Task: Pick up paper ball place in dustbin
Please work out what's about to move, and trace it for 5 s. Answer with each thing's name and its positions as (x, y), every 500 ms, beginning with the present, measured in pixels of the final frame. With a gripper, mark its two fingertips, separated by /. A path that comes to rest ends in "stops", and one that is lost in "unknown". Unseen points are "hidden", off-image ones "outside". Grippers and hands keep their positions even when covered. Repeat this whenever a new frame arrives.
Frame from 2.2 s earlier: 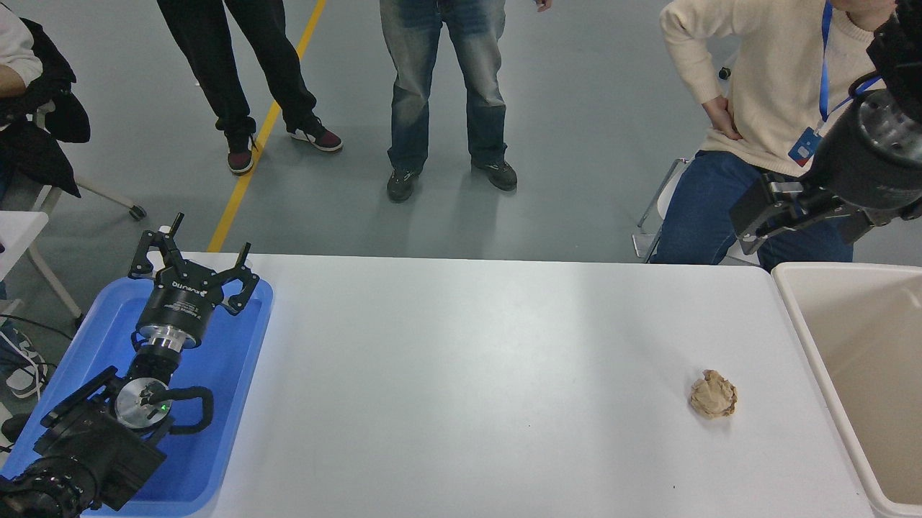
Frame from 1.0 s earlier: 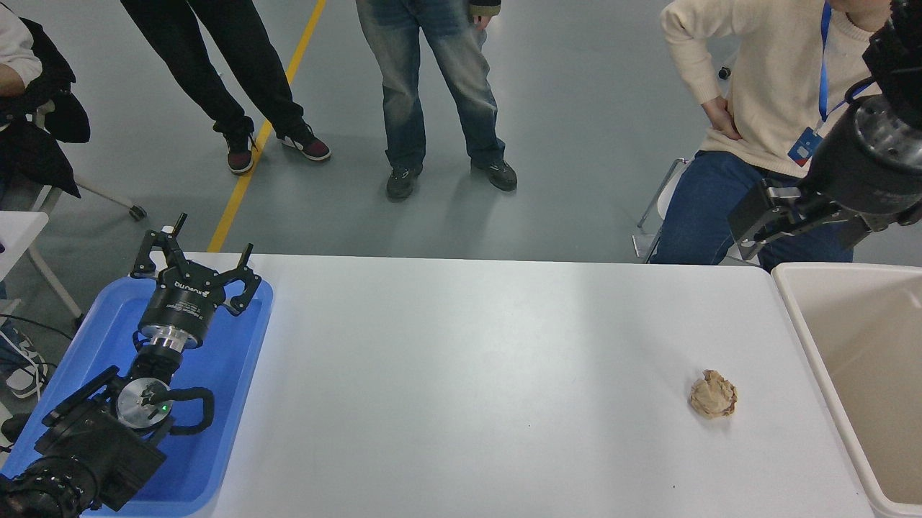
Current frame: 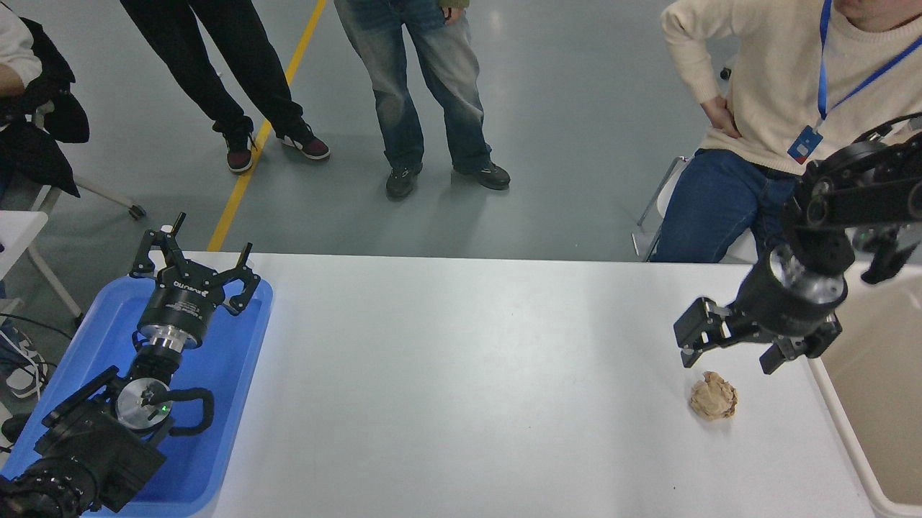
crumpled brown paper ball: (713, 396) (713, 396) (713, 396) (713, 396) (713, 396) (712, 396) (713, 398) (720, 400) (728, 390) (730, 334) (744, 279)
robot's right gripper: (688, 357)/(761, 362) (692, 371)/(757, 374) (690, 383)/(751, 387) (696, 385)/(756, 391) (695, 388)/(754, 395) (699, 390)/(727, 394) (711, 398)/(711, 398) (722, 399)/(722, 399) (719, 392)/(719, 392) (718, 329)/(718, 329) (730, 272)/(730, 272)

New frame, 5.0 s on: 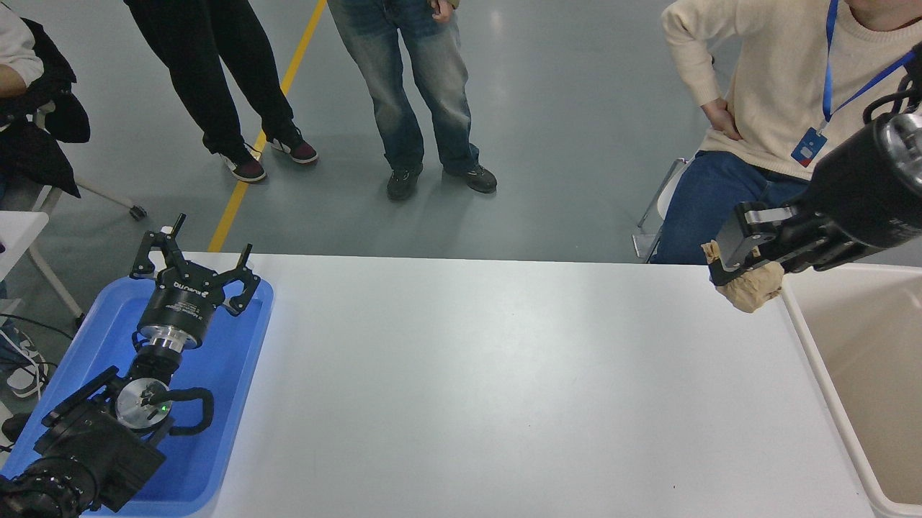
crumpled brown paper ball: (745, 278) (852, 271) hidden hidden hidden hidden hidden hidden hidden hidden hidden
robot's right gripper: (731, 271)/(731, 271) (843, 265)/(843, 265) outside outside outside outside outside outside outside (903, 239)/(891, 296) (800, 189)/(756, 236)

